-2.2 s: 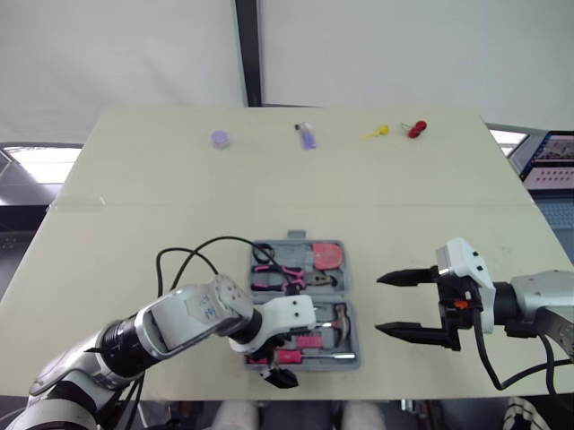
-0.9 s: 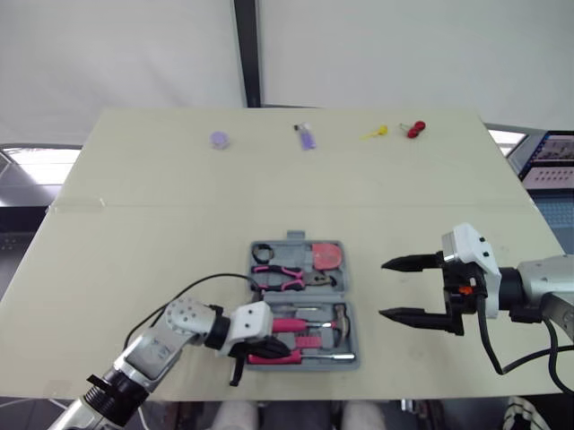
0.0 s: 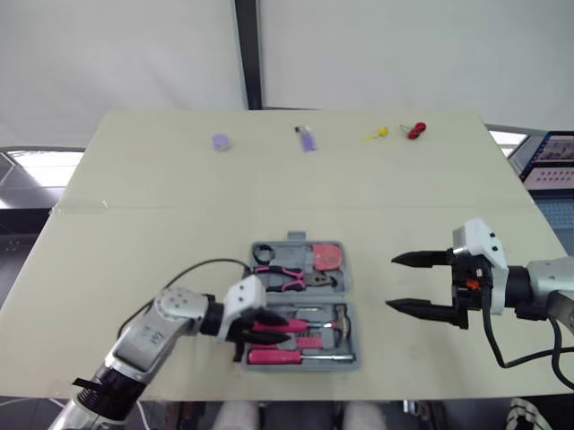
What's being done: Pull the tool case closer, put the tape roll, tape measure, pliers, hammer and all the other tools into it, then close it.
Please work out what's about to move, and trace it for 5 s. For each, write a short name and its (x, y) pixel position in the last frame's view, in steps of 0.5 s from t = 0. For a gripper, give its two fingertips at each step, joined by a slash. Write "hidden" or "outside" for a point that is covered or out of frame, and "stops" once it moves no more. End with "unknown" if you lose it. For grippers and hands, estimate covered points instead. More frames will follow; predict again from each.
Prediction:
grey plastic tool case: (300, 305) (295, 305) (295, 305) (295, 305) (296, 305) (298, 309) (300, 317) (300, 323) (300, 326) stops
left gripper: (289, 323)/(291, 338) (155, 250)/(183, 270) (106, 261)/(138, 273) (205, 290)/(212, 293) (244, 299)/(248, 301) (250, 300)/(253, 302) (251, 307)/(254, 309) (251, 313)/(254, 315) (250, 316)/(254, 318) (249, 319)/(253, 322) (249, 320)/(253, 323)
right gripper: (390, 261)/(385, 302) (450, 266)/(429, 288) (458, 262)/(434, 280) (382, 278)/(377, 286) (346, 292)/(343, 295) (345, 298)/(341, 299) (346, 307)/(342, 309) (346, 313)/(342, 315) stops

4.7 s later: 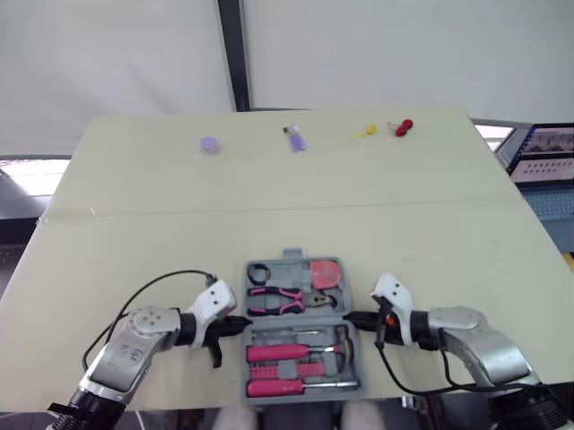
grey plastic tool case: (300, 329) (300, 330) (300, 331) (300, 331) (298, 331) (296, 331) (291, 333) (290, 341) (290, 349) (288, 356) (286, 362)
left gripper: (249, 320)/(253, 322) (249, 321)/(252, 324) (246, 324)/(250, 327) (232, 338)/(237, 341) (242, 350)/(246, 353) (252, 362)/(256, 365) (253, 365)/(256, 368) (251, 361)/(255, 364) (249, 353)/(253, 356) (217, 329)/(226, 336) (165, 294)/(183, 310)
right gripper: (345, 316)/(342, 318) (345, 317)/(342, 319) (348, 308)/(343, 312) (362, 256)/(348, 272) (349, 264)/(337, 278) (335, 272)/(326, 283) (331, 276)/(324, 289) (337, 282)/(333, 305) (343, 295)/(344, 328) (368, 296)/(368, 329) (407, 287)/(402, 315)

